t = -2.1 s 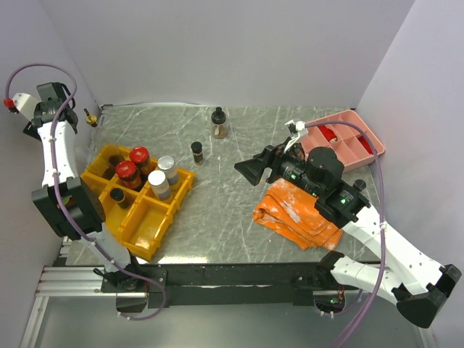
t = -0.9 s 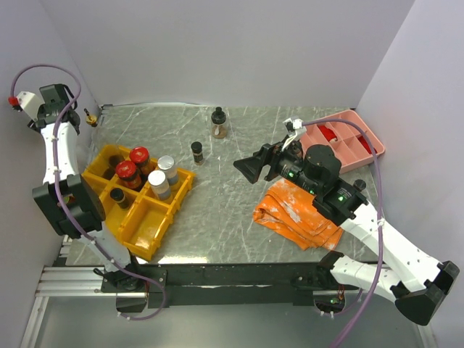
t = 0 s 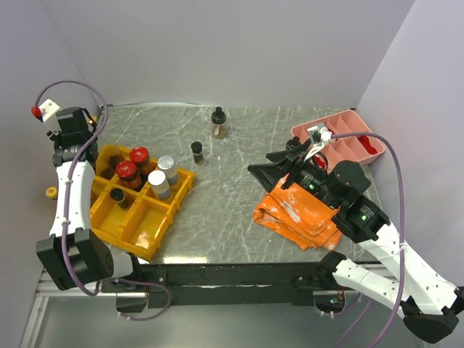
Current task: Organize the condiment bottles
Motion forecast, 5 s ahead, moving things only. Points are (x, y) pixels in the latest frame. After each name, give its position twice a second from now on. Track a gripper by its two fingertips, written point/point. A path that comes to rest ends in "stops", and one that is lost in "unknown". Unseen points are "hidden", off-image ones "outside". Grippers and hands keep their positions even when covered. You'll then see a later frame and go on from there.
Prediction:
small black-capped spice jar: (197, 152) (197, 152) (197, 152) (197, 152) (197, 152) (197, 152) (197, 152) hidden hidden hidden (109, 203)
robot's left gripper: (74, 144)/(82, 137) (73, 145)/(85, 135) (59, 137)/(82, 117) (104, 112)/(130, 101) (179, 128)/(201, 127) (191, 150)/(208, 152) (194, 149)/(203, 150) (183, 131)/(193, 131) (123, 151)/(135, 146) (93, 200)/(103, 191) (101, 208)/(107, 198)
robot's right gripper: (250, 165)/(267, 154) (253, 168)/(269, 156) (254, 169)/(271, 158) (253, 172)/(274, 166) (259, 179)/(281, 173) (259, 179)/(280, 172) (259, 178)/(280, 170) (257, 177)/(279, 170) (256, 179)/(276, 170) stops

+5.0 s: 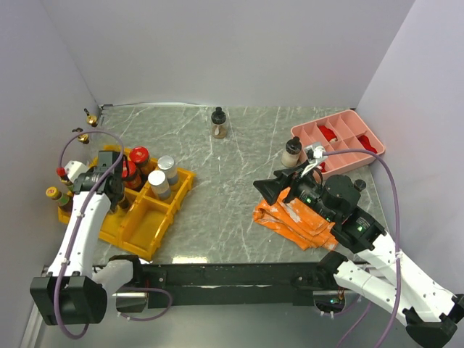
robot's left gripper: (101, 207)/(108, 198) (103, 206)/(108, 197) (105, 210)/(110, 201) (104, 213)/(110, 201) (97, 198)/(102, 184) (105, 158)/(123, 138) (157, 143)/(178, 139) (159, 147)/(181, 144) (156, 148)/(178, 144) (155, 147)/(177, 144) (151, 146)/(175, 142)
robot's right gripper: (256, 181)/(275, 171) (255, 181)/(275, 171) (254, 182)/(273, 172) (253, 183)/(272, 173) (251, 183)/(270, 174) (270, 142)/(297, 145) (340, 143)/(362, 159) (347, 173)/(364, 190) (348, 174)/(363, 190) (352, 177)/(366, 192) (357, 178)/(366, 187)

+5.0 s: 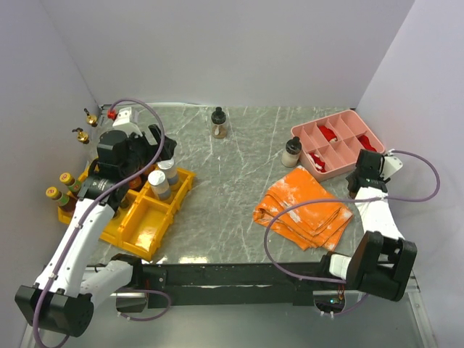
small dark-lidded pepper jar: (357, 190) hidden hidden (217, 197) (215, 199) (215, 199) (215, 199) (215, 199) (219, 185) (184, 152) (144, 157)
robot's left gripper: (152, 146)/(175, 142) (143, 145)/(168, 140) (134, 144)/(159, 139) (132, 144)/(157, 138) (138, 146)/(163, 140) (185, 157)/(211, 159) (203, 187)/(224, 191) (207, 194)/(224, 197) (214, 180)/(224, 182) (182, 137)/(194, 135) (119, 161)/(129, 153)
robot's right gripper: (357, 179)/(366, 188) (308, 144)/(320, 150) (224, 175)/(237, 174) (211, 193)/(223, 190) (209, 191)/(230, 186) (242, 193)/(267, 188) (261, 197)/(285, 193) (262, 197)/(287, 193) (263, 198)/(287, 194) (265, 198)/(290, 194) (267, 198)/(291, 195)

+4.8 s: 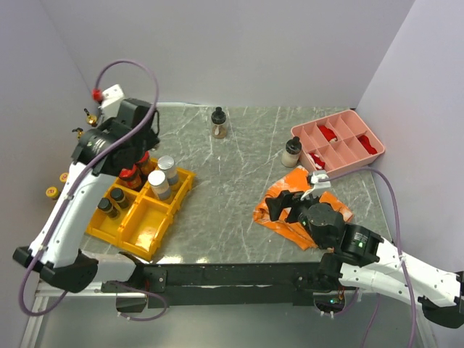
small dark-lidded pepper jar: (152, 141) (136, 176) (125, 199) (123, 200) hidden hidden hidden (121, 206) stops
robot's left gripper: (138, 142)/(150, 135) (116, 188)/(125, 179) (115, 199)/(123, 189) (113, 201)/(120, 192) (114, 204)/(120, 194) (118, 207)/(124, 198) (117, 208)/(125, 196) (116, 202)/(125, 189) (119, 176)/(140, 158) (145, 167)/(168, 160) (148, 165)/(171, 162)
robot's right gripper: (267, 198)/(291, 194) (266, 200)/(291, 196) (266, 201)/(290, 196) (267, 201)/(292, 196) (268, 200)/(292, 196) (268, 201)/(292, 196) (266, 201)/(291, 196) (264, 200)/(289, 195) (278, 157)/(305, 162) (283, 143)/(307, 148) (285, 143)/(308, 145)

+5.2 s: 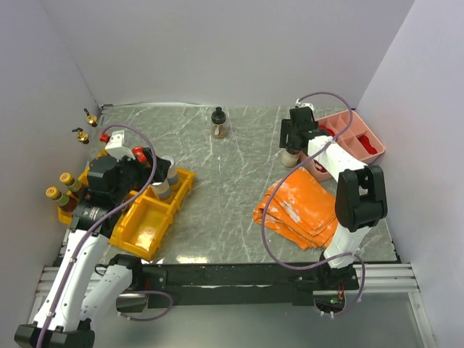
black-capped white powder bottle: (291, 152) (290, 152) (251, 172) (243, 183) (239, 189) (239, 189) (239, 189) (238, 190) (230, 204) (200, 203) (163, 200)
robot's left gripper: (146, 164)/(169, 162) (141, 163)/(164, 159) (134, 165)/(158, 159) (143, 163)/(166, 159) (185, 155)/(209, 155) (226, 168)/(250, 174) (229, 178)/(250, 184) (232, 180)/(247, 185) (225, 194)/(241, 198) (193, 203)/(210, 204) (149, 195)/(167, 189)
robot's right gripper: (286, 143)/(306, 144) (285, 144)/(301, 145) (245, 166)/(260, 161) (229, 183)/(252, 175) (254, 183)/(278, 179) (271, 189)/(295, 186) (273, 188)/(297, 185) (274, 188)/(297, 185) (274, 189)/(298, 186) (272, 190)/(295, 186) (271, 191)/(294, 187)

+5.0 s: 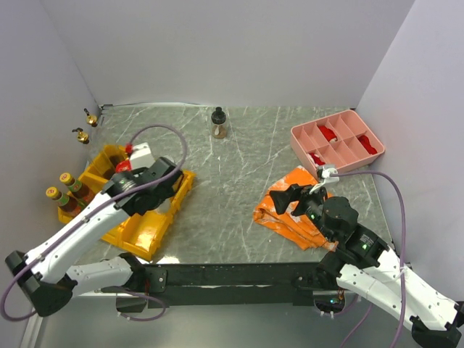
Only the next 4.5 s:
black-capped white powder bottle: (160, 200) (152, 205) hidden (151, 212) hidden (151, 217) stops
robot's left gripper: (147, 195)/(164, 189) (136, 198)/(152, 189) (129, 203)/(145, 193) (139, 208)/(153, 199) (140, 209)/(155, 200) (140, 191)/(163, 176) (175, 137)/(202, 132) (214, 114)/(237, 116) (209, 116)/(230, 119) (217, 115)/(229, 116)

